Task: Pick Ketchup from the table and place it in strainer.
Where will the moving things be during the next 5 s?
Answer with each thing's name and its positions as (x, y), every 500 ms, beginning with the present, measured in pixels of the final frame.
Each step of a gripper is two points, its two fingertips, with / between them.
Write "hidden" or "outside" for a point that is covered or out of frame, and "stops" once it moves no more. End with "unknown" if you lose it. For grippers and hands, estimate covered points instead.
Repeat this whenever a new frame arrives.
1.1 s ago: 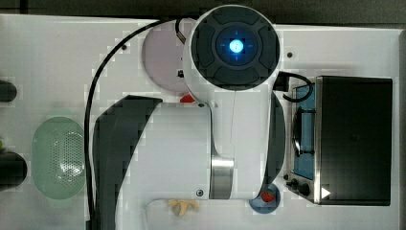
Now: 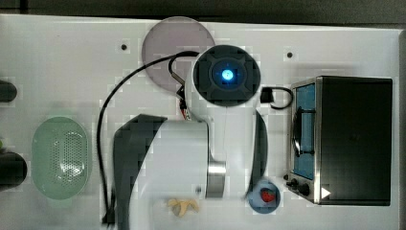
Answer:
red ketchup bottle: (188, 116) (188, 116) (188, 116) (189, 116) (189, 116) (190, 116) (190, 115) (182, 112) (146, 116) (84, 138) hidden
gripper: (223, 127)/(192, 104) (218, 123)/(187, 116) (214, 106)/(184, 106) (209, 123)/(183, 126) (206, 131)/(181, 135) (205, 128)/(184, 131) (203, 129)/(185, 132) (202, 119)/(179, 123) (157, 125)/(129, 127) (88, 151)/(63, 152) (56, 161)/(30, 159)

